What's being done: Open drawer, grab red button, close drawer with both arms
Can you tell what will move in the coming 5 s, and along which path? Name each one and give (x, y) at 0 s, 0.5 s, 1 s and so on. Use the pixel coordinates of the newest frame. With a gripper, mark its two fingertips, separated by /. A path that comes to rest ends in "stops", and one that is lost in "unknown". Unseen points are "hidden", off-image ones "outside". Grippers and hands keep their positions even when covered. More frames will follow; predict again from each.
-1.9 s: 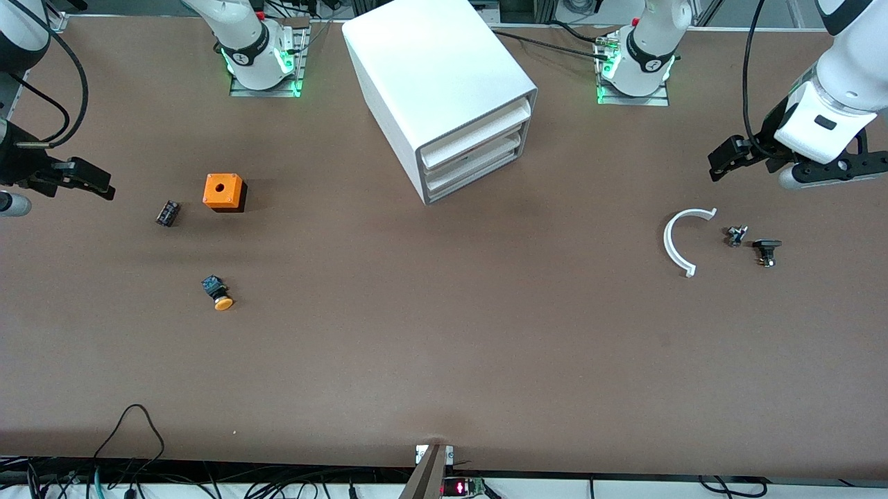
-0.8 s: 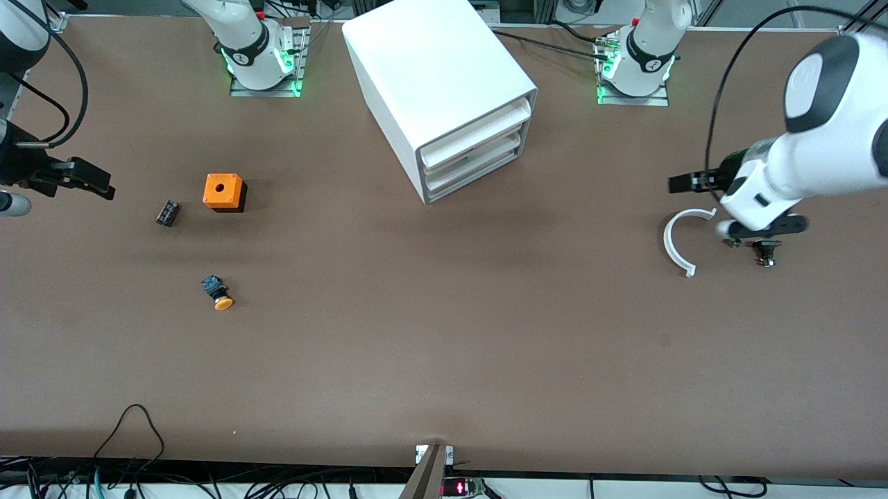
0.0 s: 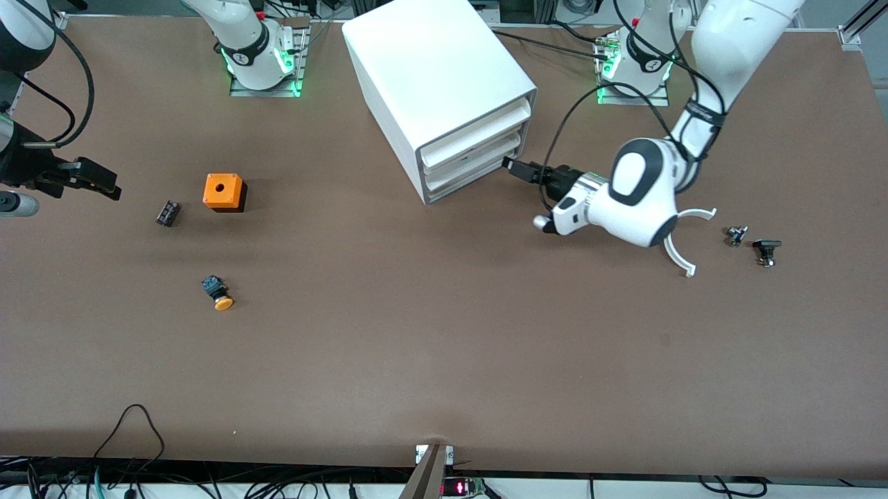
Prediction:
white drawer: (454, 111) (454, 111) (454, 111) (459, 119) (486, 162) (495, 177) stops
robot's left gripper: (505, 162)/(529, 166) (486, 140)/(509, 150) (482, 139)/(502, 149) (480, 136)/(497, 145) (515, 188)/(522, 191) (534, 215)/(548, 220) (641, 226)/(678, 243) (751, 154)/(807, 167) (737, 166)/(792, 174) stops
robot's right gripper: (63, 193)/(116, 196) (76, 197)/(127, 199) (133, 212)/(182, 207) (183, 223)/(232, 213) (234, 239)/(283, 223) (371, 247)/(415, 217) (448, 233)/(475, 197) (475, 217)/(483, 179) (489, 223)/(493, 186) stops

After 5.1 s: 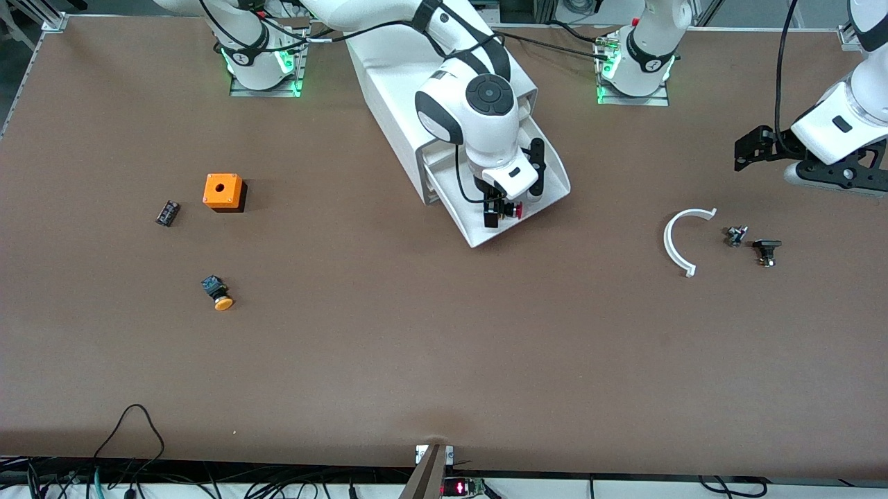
white drawer: (495, 177) (495, 177) (495, 177) (495, 177) (495, 177) (495, 177) (474, 143) (454, 111) stops
red push button: (504, 209) (505, 208) (499, 210) (431, 242) (307, 275) (268, 279) stops
robot's left gripper: (738, 167)/(792, 175) (739, 167)/(794, 175) (739, 169)/(795, 176) (734, 178)/(788, 186) (626, 249)/(670, 248) (543, 261)/(578, 254) (495, 217)/(531, 212) (462, 171)/(497, 169) (507, 217)/(543, 210) (638, 232)/(681, 223) (723, 178)/(774, 170)
robot's right gripper: (492, 224)/(494, 190) (499, 219)/(500, 204) (504, 217)/(506, 202) (425, 247)/(438, 234) (293, 283)/(311, 279) (255, 279)/(272, 279) (254, 276)/(272, 276) (238, 275)/(278, 275) (204, 261)/(250, 265) (156, 236)/(206, 241) (108, 221)/(159, 226)

